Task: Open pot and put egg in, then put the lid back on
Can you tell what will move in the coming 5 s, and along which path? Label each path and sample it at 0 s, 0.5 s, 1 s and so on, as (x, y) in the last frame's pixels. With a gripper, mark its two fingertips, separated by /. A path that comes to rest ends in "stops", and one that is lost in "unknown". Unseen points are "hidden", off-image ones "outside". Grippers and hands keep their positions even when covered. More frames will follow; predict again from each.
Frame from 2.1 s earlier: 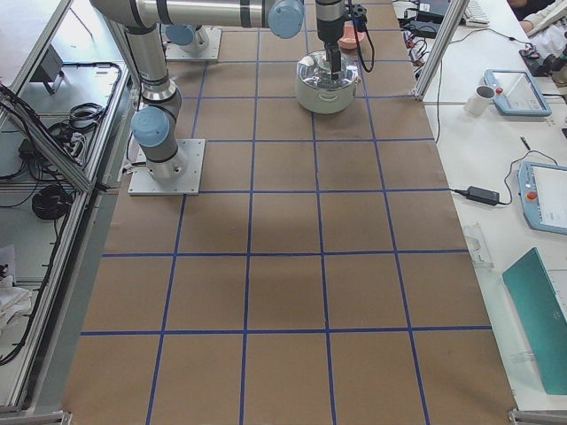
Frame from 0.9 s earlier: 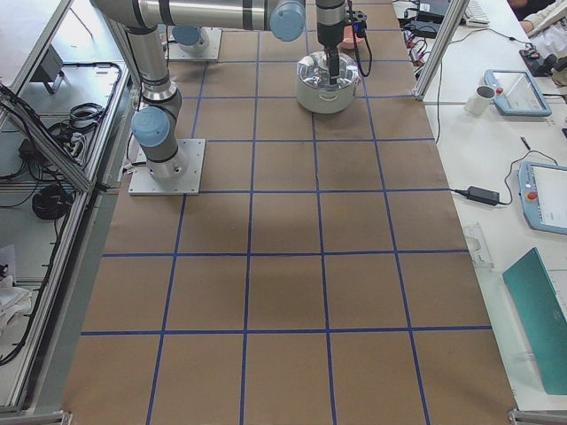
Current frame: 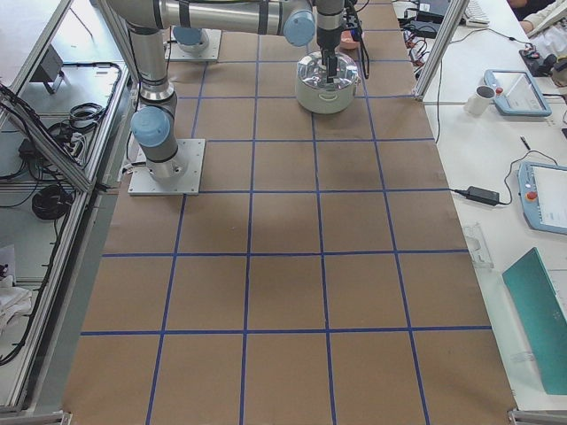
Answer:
robot's left gripper: (352, 20)/(355, 31) (351, 26)/(353, 37) (349, 29)/(351, 40) (347, 31)/(349, 42) (346, 33)/(348, 44) (346, 36)/(347, 44) (346, 36)/(347, 44) (346, 37)/(347, 42) (349, 26)/(350, 31) (340, 9)/(340, 14) (325, 7)/(327, 13)
robot's right gripper: (326, 65)/(330, 82) (331, 51)/(334, 70) (332, 48)/(333, 67) (335, 50)/(336, 67) (333, 48)/(333, 64) (332, 52)/(332, 68) (331, 53)/(331, 69) (330, 54)/(330, 70) (327, 55)/(327, 70) (324, 58)/(323, 69) (321, 52)/(321, 60)

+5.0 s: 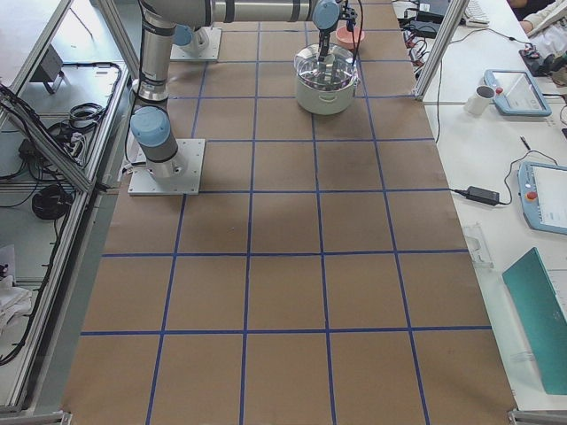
glass pot lid: (325, 65) (328, 72) (331, 79) (333, 85) (333, 89) (334, 90) (332, 82) (330, 75) (330, 69) (330, 63) (330, 64)
robot's left gripper: (326, 7)/(328, 13) (321, 8)/(323, 14) (324, 20)/(327, 25) (329, 57)/(332, 63) (327, 66)/(329, 72) (326, 62)/(331, 70) (326, 57)/(331, 67) (317, 17)/(321, 26) outside outside outside
robot's right gripper: (321, 53)/(321, 61) (321, 48)/(322, 56) (325, 61)/(326, 70) (328, 76)/(330, 85) (328, 80)/(331, 89) (328, 79)/(331, 89) (326, 74)/(328, 84) (324, 67)/(327, 77) (323, 55)/(324, 63) stops

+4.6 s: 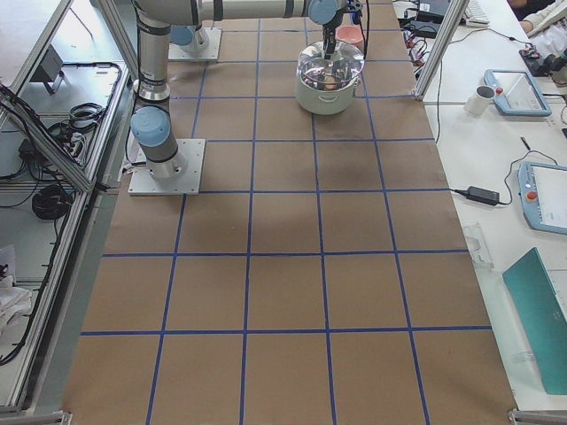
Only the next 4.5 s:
brown egg: (329, 83) (328, 83) (327, 83) (327, 82) (329, 82) (333, 82) (337, 82) stops
robot's right gripper: (326, 50)/(327, 59) (326, 52)/(327, 60) (324, 56)/(325, 64) (323, 59)/(324, 67) (324, 60)/(325, 68) (324, 59)/(325, 67) (324, 51)/(326, 67) (323, 46)/(325, 61) (328, 57)/(331, 75) (324, 66)/(327, 83)

